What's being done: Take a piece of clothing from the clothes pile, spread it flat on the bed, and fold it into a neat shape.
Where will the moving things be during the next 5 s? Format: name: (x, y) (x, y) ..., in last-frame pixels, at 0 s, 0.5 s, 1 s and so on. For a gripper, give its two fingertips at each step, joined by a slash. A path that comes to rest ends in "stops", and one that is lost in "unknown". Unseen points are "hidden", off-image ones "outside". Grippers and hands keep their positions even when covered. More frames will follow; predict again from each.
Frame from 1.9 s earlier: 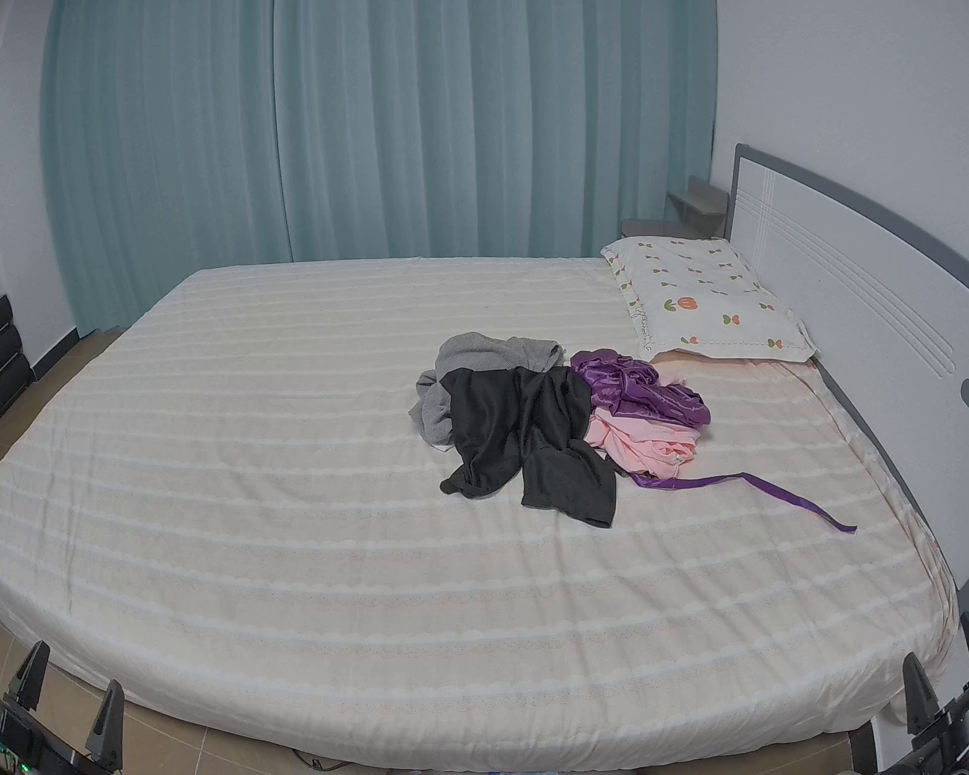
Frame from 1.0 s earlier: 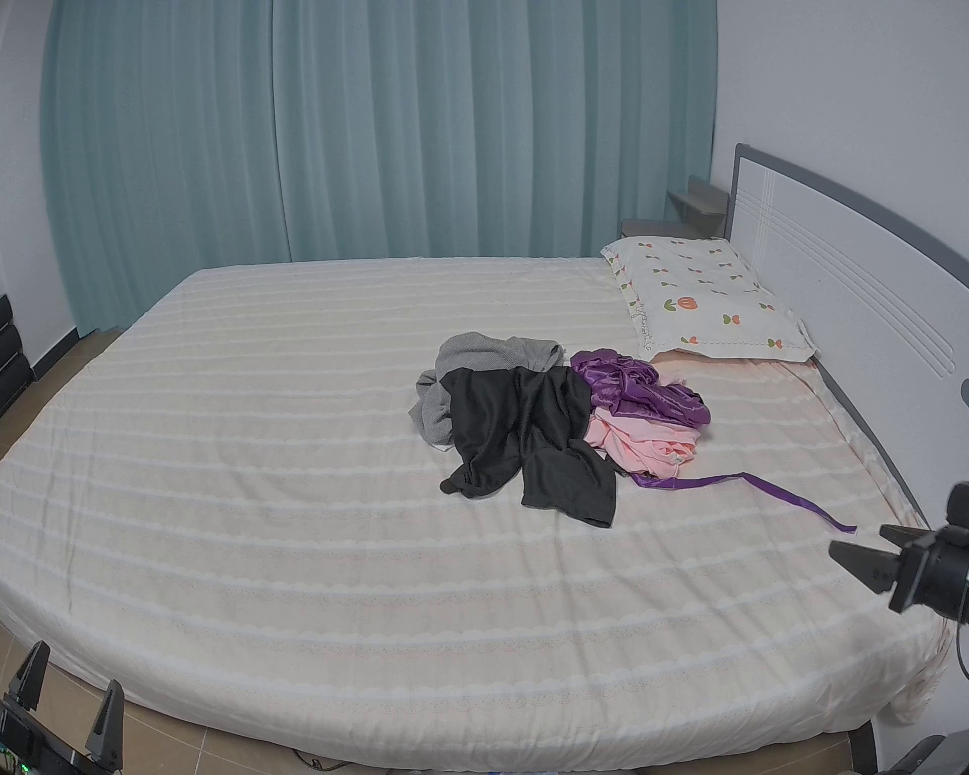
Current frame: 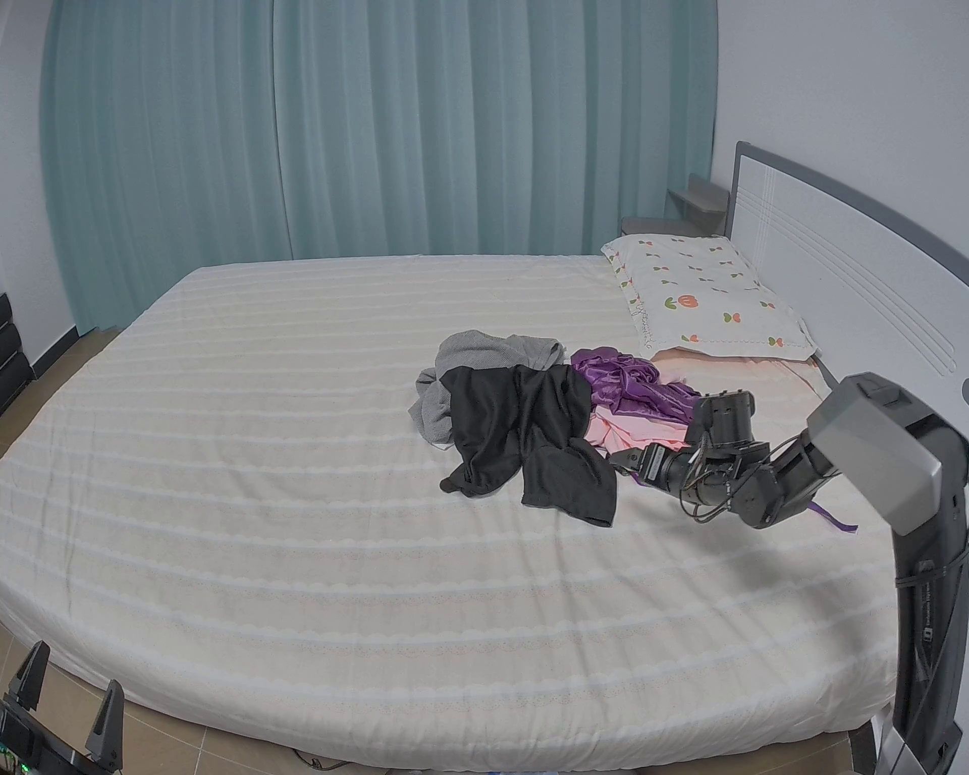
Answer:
black T-shirt: (528, 434) (528, 434) (528, 434) (529, 435) (533, 436) (544, 451) (565, 468) (592, 471) (601, 472) stops
robot's left gripper: (48, 646)/(117, 684) (48, 646)/(117, 684) (48, 646)/(117, 684) (48, 646)/(117, 684) (48, 646)/(117, 684) (48, 646)/(117, 684) (47, 645)/(116, 683) (13, 579)/(67, 613) (149, 573)/(217, 611) (292, 558)/(366, 577) (426, 543)/(497, 552)
robot's right gripper: (615, 459)/(665, 482) (584, 478)/(631, 503) (563, 484)/(610, 507) (579, 496)/(582, 498) (603, 507)/(606, 510) (635, 486)/(637, 489) (651, 409)/(653, 413) (662, 350)/(664, 354) (678, 312)/(680, 316) (672, 296)/(673, 301) (667, 288)/(669, 293)

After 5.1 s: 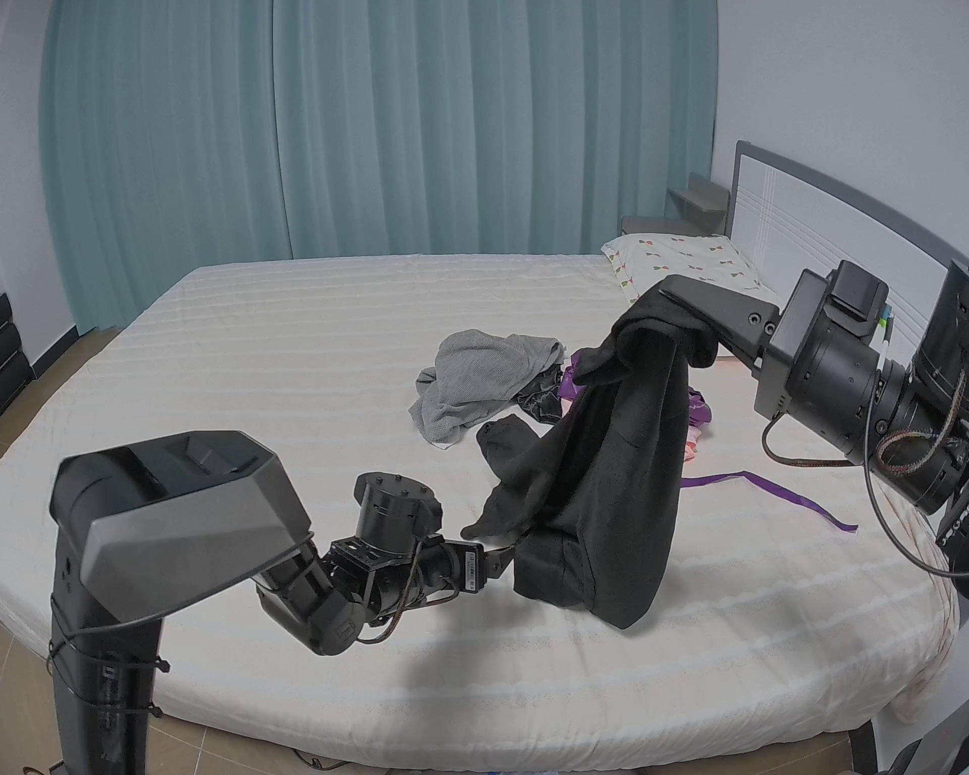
black T-shirt: (601, 477) (608, 488) (615, 499) (613, 503) (574, 472) (561, 509) (560, 515) (559, 510) (562, 507) (567, 506) (574, 511)
robot's left gripper: (436, 542)/(507, 550) (470, 521)/(535, 524) (484, 535)/(489, 535) (433, 461)/(438, 460) (353, 374)/(358, 371) (343, 452)/(348, 449) (340, 479)/(345, 477) (333, 475)/(338, 473) (328, 473)/(333, 471) (318, 471)/(322, 468) (314, 467)/(319, 465)
robot's right gripper: (668, 286)/(669, 291) (681, 271)/(682, 277) (705, 281)/(706, 286) (738, 290)/(740, 293) (738, 243)/(740, 247) (690, 361)/(692, 364) (689, 390)/(691, 393) (685, 391)/(687, 395) (683, 377)/(686, 380) (678, 356)/(681, 359) (677, 348)/(680, 351)

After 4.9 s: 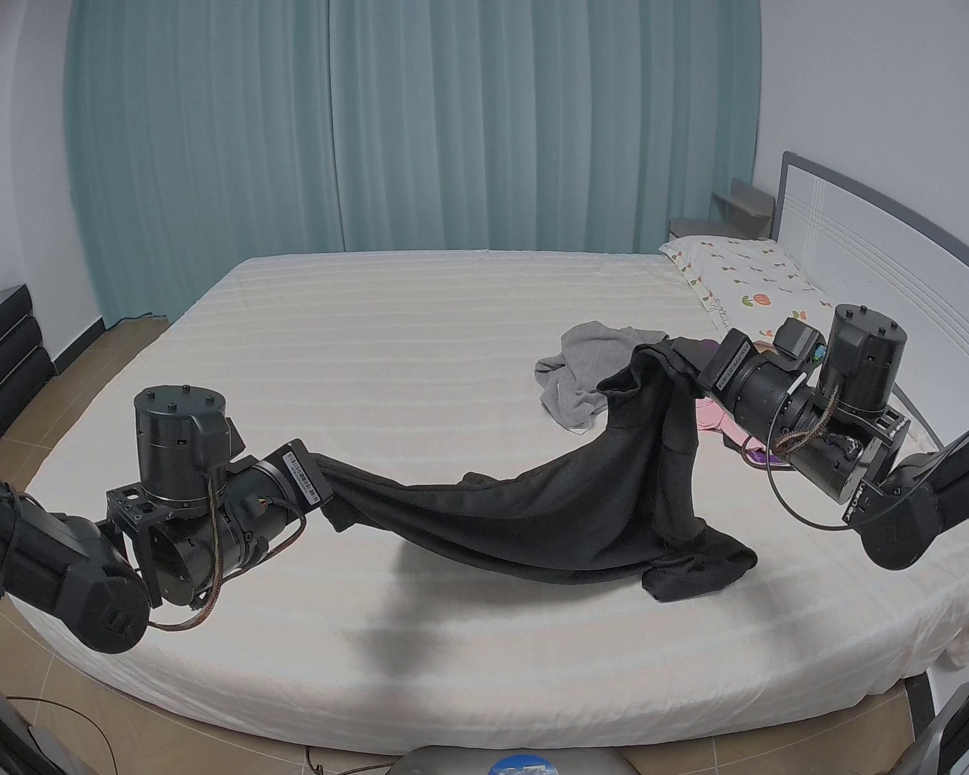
black T-shirt: (574, 509) (574, 519) (573, 530) (572, 534) (587, 485) (570, 415) (545, 466) (543, 524) (538, 561) (536, 583) (536, 584)
robot's left gripper: (315, 467)/(319, 465) (307, 469)/(311, 466) (301, 476)/(305, 473) (298, 493)/(303, 490) (273, 471)/(277, 468) (244, 351)/(249, 347) (295, 335)/(300, 331) (352, 384)/(357, 381) (382, 441)/(386, 438) (354, 475)/(404, 439) (340, 493)/(386, 452)
robot's right gripper: (678, 347)/(681, 350) (674, 349)/(677, 352) (676, 354)/(679, 357) (692, 371)/(695, 374) (780, 300)/(782, 305) (848, 130)/(850, 135) (755, 190)/(758, 194) (711, 292)/(714, 294) (674, 371)/(681, 375) (650, 390)/(693, 417) (661, 428)/(703, 457)

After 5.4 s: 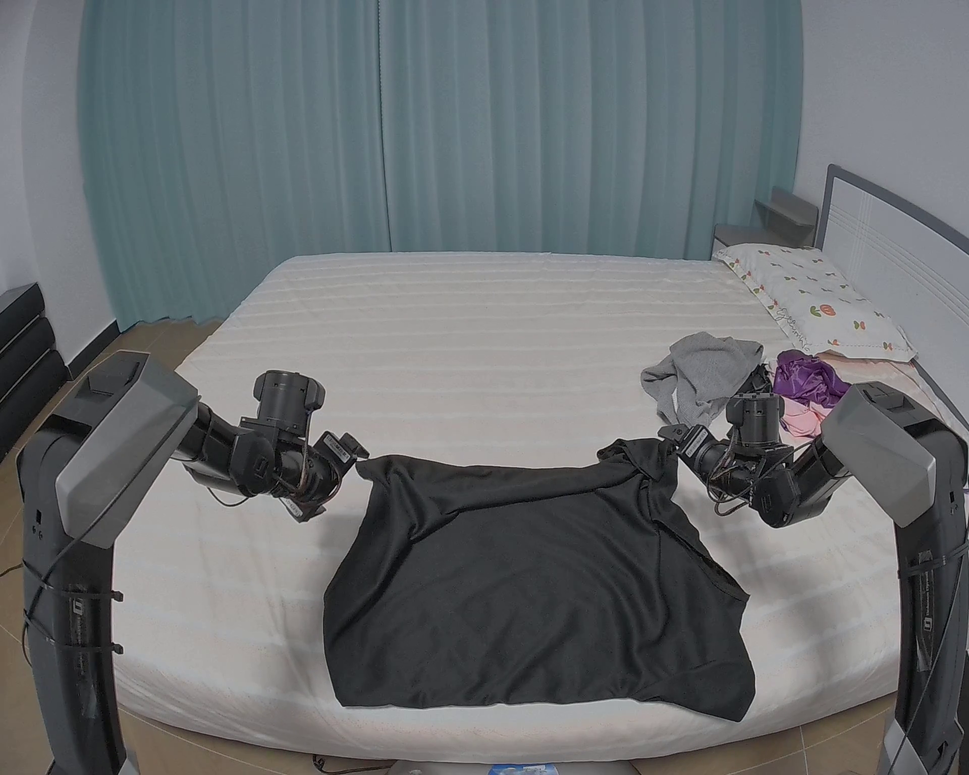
robot's left gripper: (324, 507)/(366, 458) (324, 534)/(352, 472) (321, 543)/(348, 480) (321, 545)/(347, 482) (320, 549)/(347, 486) (319, 552)/(345, 489) stops
robot's right gripper: (662, 435)/(698, 474) (642, 425)/(676, 466) (641, 441)/(651, 452) (646, 397)/(648, 399) (632, 406)/(668, 440) (641, 453)/(678, 494) (628, 474)/(665, 520) (625, 480)/(663, 524) (673, 441)/(707, 483) (698, 438)/(732, 479) (684, 468)/(722, 496)

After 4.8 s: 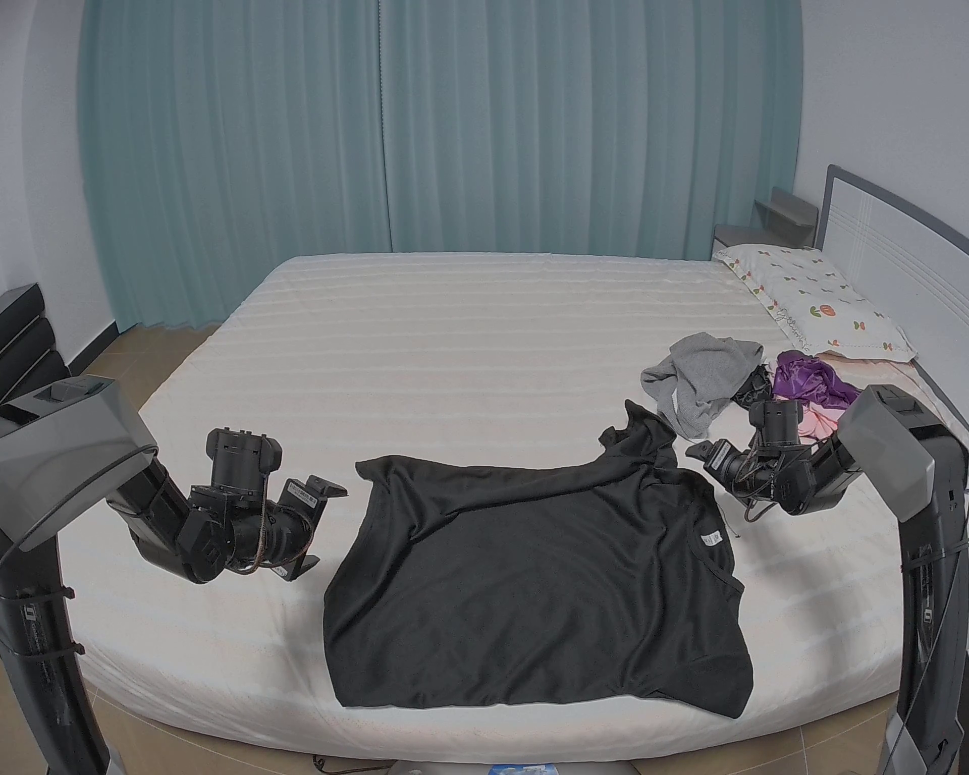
black T-shirt: (541, 578) (542, 572) (543, 568) (541, 569) (541, 561) (541, 538) (524, 533) (512, 540) stops
robot's left gripper: (317, 558)/(344, 495) (317, 558)/(344, 495) (317, 559)/(345, 497) (317, 563)/(345, 501) (315, 579)/(345, 517) (317, 589)/(349, 527) (320, 591)/(353, 530) (290, 607)/(340, 563) (299, 619)/(354, 587) (317, 585)/(320, 582) (312, 578)/(316, 575)
robot's right gripper: (690, 454)/(727, 488) (699, 474)/(702, 476) (723, 441)/(727, 443) (702, 453)/(740, 482) (720, 496)/(754, 536) (726, 509)/(753, 557) (727, 515)/(754, 561) (723, 527)/(751, 572) (719, 540)/(750, 580) (683, 579)/(723, 606) (681, 586)/(692, 591)

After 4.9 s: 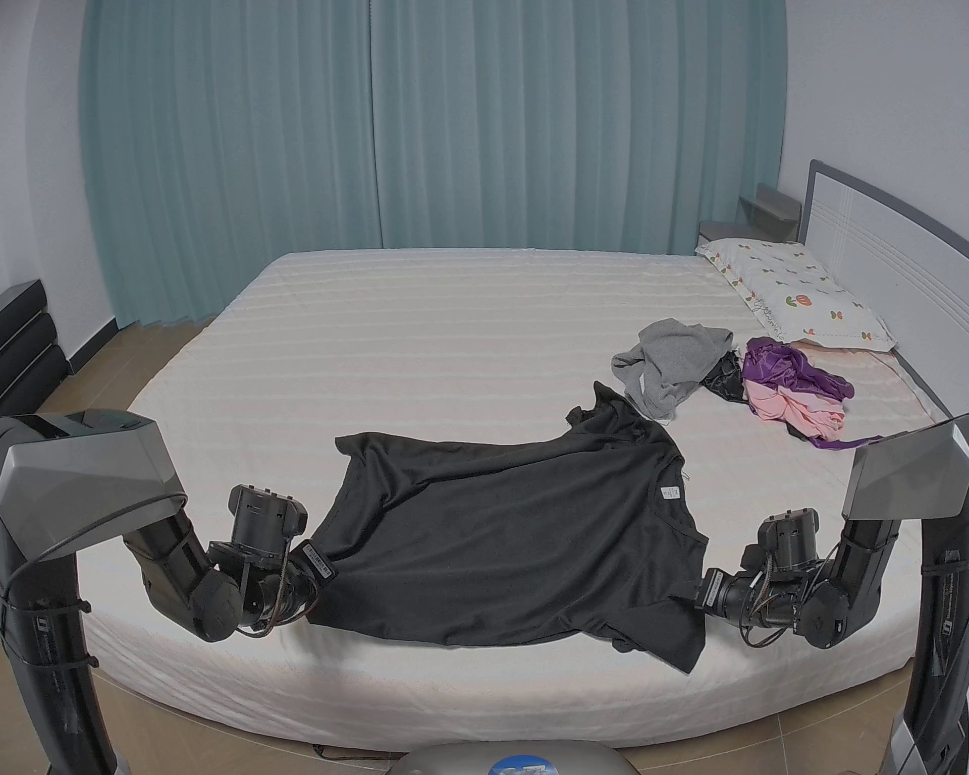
black T-shirt: (512, 536) (518, 522) (519, 518) (518, 518) (518, 520) (518, 527) (518, 533) (517, 549) (516, 563) stops
robot's left gripper: (313, 578)/(316, 576) (308, 554)/(311, 551) (311, 557)/(314, 554) (312, 562)/(315, 559) (312, 569)/(315, 566) (311, 572)/(314, 570) (302, 580)/(305, 578) (290, 613)/(294, 612) (295, 635)/(315, 629) (271, 619)/(331, 593) (262, 596)/(316, 560)
robot's right gripper: (672, 591)/(700, 604) (689, 540)/(691, 542) (672, 513)/(674, 515) (657, 522)/(701, 542) (654, 575)/(698, 590) (674, 595)/(677, 596) (713, 613)/(715, 614) (735, 667)/(738, 668) (734, 681)/(738, 681) (706, 613)/(749, 624) (694, 591)/(732, 612)

